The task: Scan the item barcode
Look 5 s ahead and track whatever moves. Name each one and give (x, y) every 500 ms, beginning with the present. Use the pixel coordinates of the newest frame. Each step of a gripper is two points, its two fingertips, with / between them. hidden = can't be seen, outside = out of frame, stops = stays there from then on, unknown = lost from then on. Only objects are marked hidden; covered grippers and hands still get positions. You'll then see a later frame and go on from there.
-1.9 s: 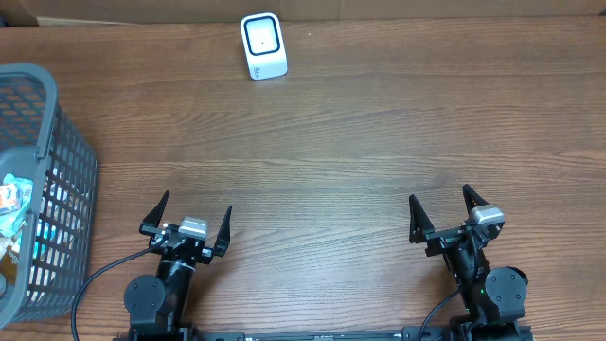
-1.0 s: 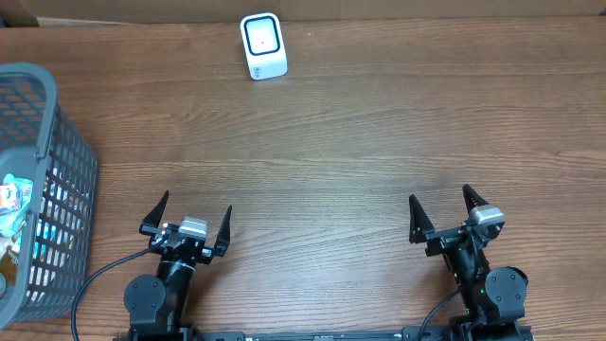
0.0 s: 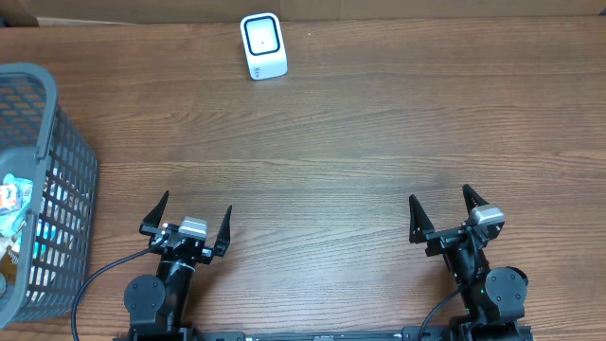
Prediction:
robot's left gripper: (170, 193)/(221, 206) (170, 193)/(221, 206) (170, 193)/(221, 205) (172, 199)/(222, 207) (160, 167)/(216, 179) (154, 124)/(210, 130) (142, 113)/(197, 107) outside/(19, 112) outside outside/(8, 202) outside/(27, 220)

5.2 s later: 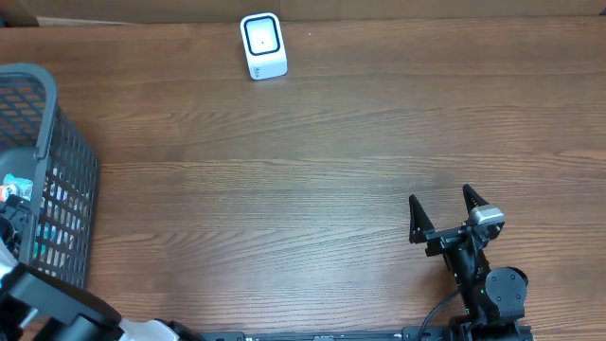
small teal tissue pack: (44, 239) hidden hidden (13, 107) (152, 79) (285, 129) (318, 149) (350, 163) (375, 174) stops
robot's left gripper: outside/(32, 222) (20, 260)/(39, 235) (12, 242)/(16, 237) outside (171, 69)/(171, 69) (293, 131)/(293, 131) (321, 147)/(321, 147) (330, 158)/(368, 153) (297, 136)/(342, 131) (152, 74)/(210, 63) outside/(19, 88)

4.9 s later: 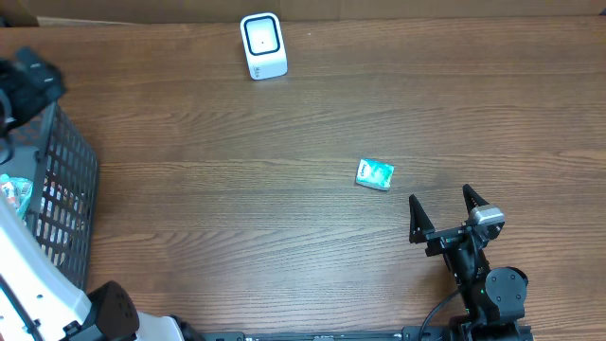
beige and brown snack pouch: (30, 242) (30, 242) (31, 242) (32, 242) (33, 240) (34, 238) (35, 236) (35, 235) (35, 233) (27, 207) (16, 178)
robot's left gripper: outside/(42, 81) outside/(8, 123) outside/(23, 152) outside/(34, 159) (4, 205)/(45, 166) (35, 210)/(71, 177) (47, 222)/(77, 194) (53, 217)/(61, 210) (61, 220)/(63, 218) (39, 184)/(39, 183) outside

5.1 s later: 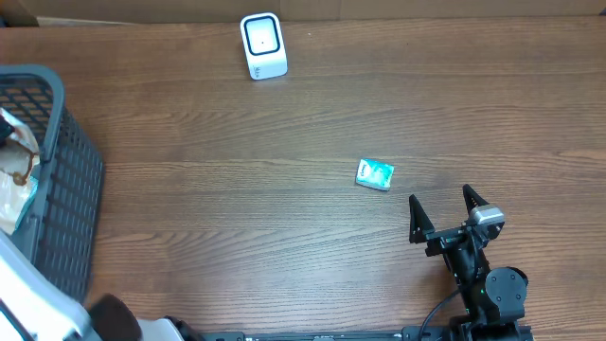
beige and brown snack pouch: (13, 172) (126, 158) (240, 143) (302, 178) stops
robot's left gripper: outside (90, 107)/(90, 107) (257, 117)/(257, 117) (307, 150)/(308, 150) (308, 122)/(311, 122) (163, 53)/(223, 38) outside outside outside/(7, 176) outside/(13, 184) outside/(16, 190)

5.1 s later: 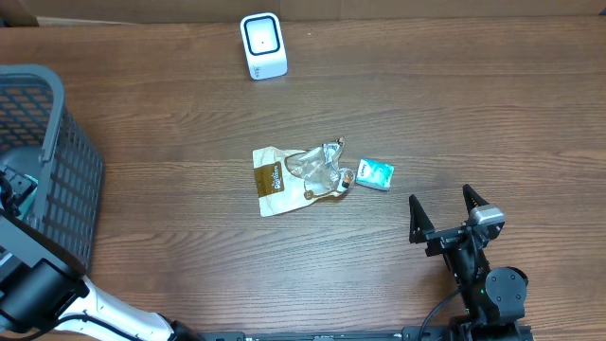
small orange tissue pack: hidden hidden hidden hidden (154, 116) (205, 163) (246, 202) stops
robot's left gripper: outside/(20, 193) (15, 211)/(15, 210) (6, 198)/(6, 198) (15, 138)/(15, 138) (175, 156)/(175, 156) (242, 196)/(242, 196) (237, 203)/(264, 201) (170, 128)/(214, 116) outside/(18, 120) outside/(17, 151) (4, 196)/(40, 168)

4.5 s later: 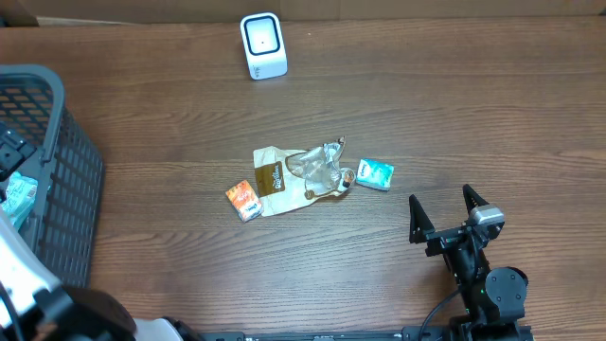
mint green wipes packet: (16, 203) hidden hidden hidden (28, 223) (35, 203) (44, 175) (44, 173) (44, 174) (44, 175) (40, 181)
robot's left gripper: outside/(15, 150) (1, 195)/(38, 166) (20, 204)/(51, 180) (18, 203)/(47, 180) (37, 207)/(38, 207) outside outside outside/(6, 150) (1, 169)/(50, 154) (34, 176)/(63, 168) (49, 176)/(49, 175)

